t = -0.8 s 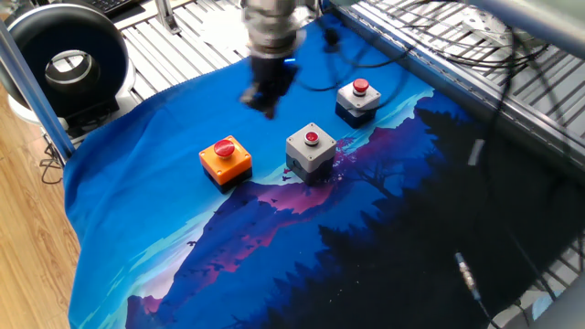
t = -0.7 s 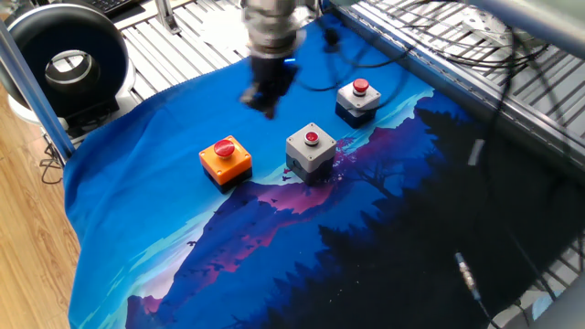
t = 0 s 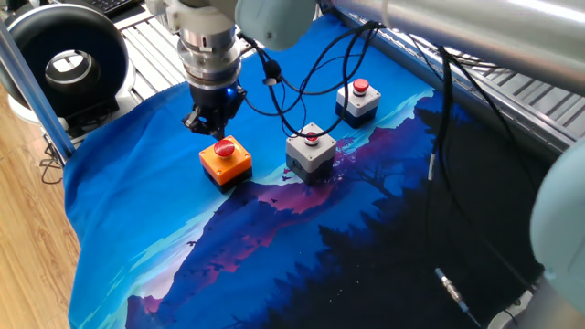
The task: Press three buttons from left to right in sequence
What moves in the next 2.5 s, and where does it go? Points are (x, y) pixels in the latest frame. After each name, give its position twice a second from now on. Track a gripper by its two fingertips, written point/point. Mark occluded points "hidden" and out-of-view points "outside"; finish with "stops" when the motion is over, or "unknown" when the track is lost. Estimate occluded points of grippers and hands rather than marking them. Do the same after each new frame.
gripper: (218, 138)/(219, 138) (222, 143)/(223, 142) (226, 147)/(226, 147) (226, 150)/(226, 150) (226, 151)/(226, 150) (231, 137)/(231, 137)

